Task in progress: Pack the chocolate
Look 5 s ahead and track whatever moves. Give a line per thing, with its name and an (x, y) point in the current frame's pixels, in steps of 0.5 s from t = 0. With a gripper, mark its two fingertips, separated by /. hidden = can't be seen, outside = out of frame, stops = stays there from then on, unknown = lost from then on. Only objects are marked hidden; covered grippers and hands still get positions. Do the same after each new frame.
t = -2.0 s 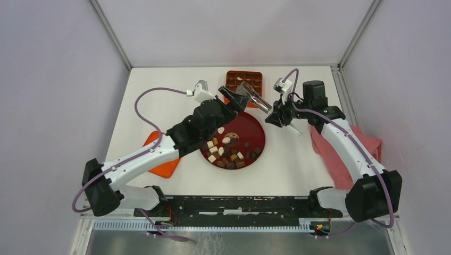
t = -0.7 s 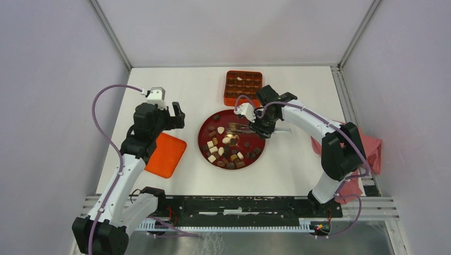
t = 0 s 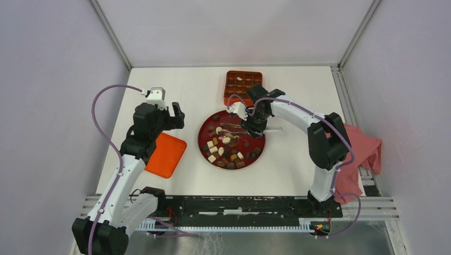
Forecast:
metal tongs with white handle: (250, 130) (247, 135) (247, 135) (247, 135) (247, 135) (247, 134) (247, 133) (252, 123) (254, 103) (254, 93) (256, 96)
robot's left gripper: (163, 114)/(183, 114) (163, 114)/(183, 114) (164, 114)/(183, 114) (164, 114)/(183, 114) (164, 114)/(183, 114) (165, 114)/(184, 115) (165, 114)/(184, 115) (173, 111)/(191, 113) (208, 104)/(212, 110) (247, 89)/(246, 99) (266, 91)/(266, 93)
robot's right gripper: (253, 137)/(255, 130) (250, 137)/(251, 130) (247, 143)/(249, 129) (245, 139)/(246, 127) (243, 130)/(245, 121) (243, 132)/(245, 125) (245, 131)/(245, 131) (249, 123)/(249, 123) (254, 100)/(254, 100) stops

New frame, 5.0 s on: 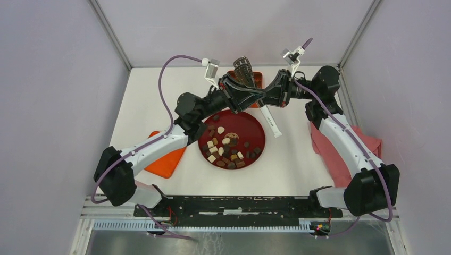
metal tongs with white handle: (256, 96) (245, 98) (244, 92) (247, 94) (244, 100) (242, 105) (246, 102) (248, 103) (241, 97) (238, 94) (237, 92)
robot's left gripper: (266, 91)/(266, 93) (244, 90)/(244, 90) (249, 83)/(249, 83) (249, 86)/(249, 86) (244, 103)/(244, 103) (248, 101)/(248, 101) (251, 99)/(251, 99) (258, 107)/(258, 107) (249, 95)/(249, 95) (243, 93)/(243, 93) (243, 89)/(243, 89)
robot's right gripper: (253, 98)/(253, 98) (265, 100)/(265, 88) (250, 108)/(248, 95) (255, 101)/(253, 88) (243, 100)/(245, 87) (239, 105)/(242, 93) (240, 99)/(240, 99) (242, 105)/(242, 105) (253, 97)/(254, 89) (251, 116)/(251, 100) (241, 125)/(241, 112)

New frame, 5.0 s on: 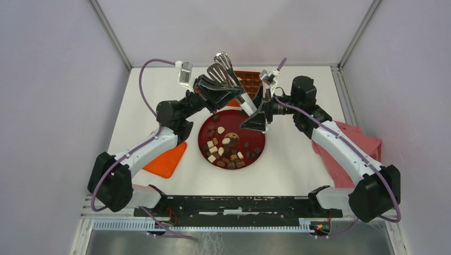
metal tongs with white handle: (237, 92) (238, 94) (238, 94) (240, 95) (243, 94) (249, 92) (254, 99) (259, 126) (264, 138) stops
robot's left gripper: (243, 89)/(243, 89) (242, 90)/(242, 90) (242, 89)/(242, 89) (243, 89)/(243, 89) (245, 85)/(245, 88) (230, 83)/(235, 90) (196, 94)/(209, 99) (168, 100)/(183, 101) (173, 114)/(187, 116) stops
robot's right gripper: (240, 125)/(241, 112) (237, 116)/(235, 106) (235, 114)/(233, 106) (234, 115)/(232, 105) (233, 115)/(232, 109) (239, 112)/(238, 107) (251, 113)/(254, 107) (260, 134)/(261, 127) (270, 146)/(270, 140) stops

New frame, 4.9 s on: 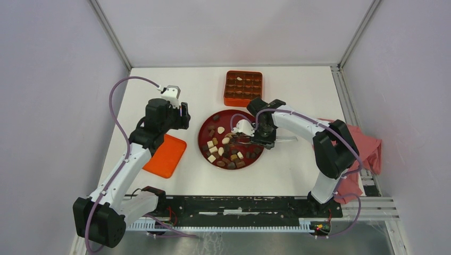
metal tongs with white handle: (263, 140) (262, 139) (265, 135) (274, 100) (273, 90) (272, 88) (271, 87) (270, 88) (270, 89) (273, 99) (267, 136)
brown chocolate piece: (233, 142) (233, 140) (235, 133) (246, 87) (250, 75) (251, 74) (251, 73) (248, 75) stops
robot's right gripper: (268, 148)/(269, 141) (267, 147)/(268, 141) (270, 144)/(270, 139) (275, 109)/(278, 103) (274, 98)/(277, 94) (272, 94)/(275, 90) (272, 96)/(275, 92) (271, 96)/(275, 92) (271, 96)/(274, 92) (273, 107)/(276, 102) (270, 144)/(271, 139)

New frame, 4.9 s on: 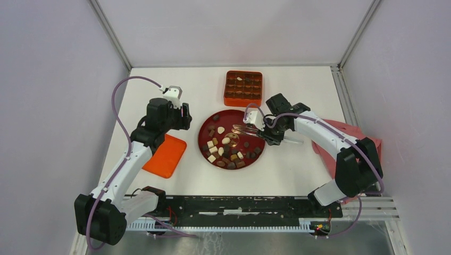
metal tongs with white handle: (267, 135) (263, 139) (260, 138) (273, 138) (278, 141) (280, 142) (278, 141) (276, 141) (275, 140) (274, 132) (275, 99)
dark round chocolate: (247, 144) (247, 144) (247, 144) (247, 144) (247, 144) (246, 144) (246, 144) (245, 143) (245, 141) (244, 130) (247, 86)
robot's right gripper: (269, 143)/(270, 138) (267, 146)/(267, 141) (266, 146)/(265, 140) (278, 145)/(278, 139) (286, 149)/(286, 143) (284, 150)/(284, 144) (282, 150)/(282, 143) (280, 150)/(280, 143) (279, 148)/(279, 142) (278, 144)/(279, 138) (276, 108)/(278, 103)

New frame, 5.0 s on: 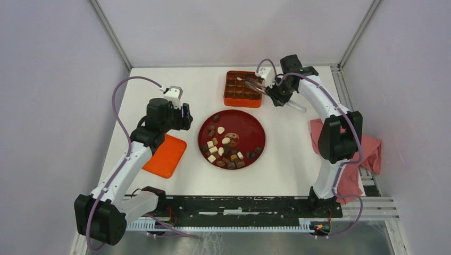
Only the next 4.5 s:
metal tongs with white handle: (275, 95) (279, 88) (278, 89) (278, 88) (276, 90) (277, 86) (271, 108) (261, 127) (256, 128) (253, 127)
dark round chocolate: (247, 82) (258, 72) stops
robot's left gripper: (179, 116)/(192, 118) (179, 116)/(192, 118) (180, 116)/(192, 118) (180, 116)/(192, 118) (180, 116)/(192, 118) (180, 116)/(192, 118) (183, 113)/(198, 116) (175, 110)/(193, 111) (168, 117)/(187, 117) (169, 117)/(187, 118)
robot's right gripper: (276, 104)/(278, 100) (278, 97)/(282, 93) (277, 98)/(281, 94) (277, 97)/(281, 94) (277, 98)/(281, 94) (277, 95)/(281, 92) (273, 112)/(275, 108) (263, 137)/(263, 132) (258, 134)/(258, 128) (258, 136)/(258, 129)

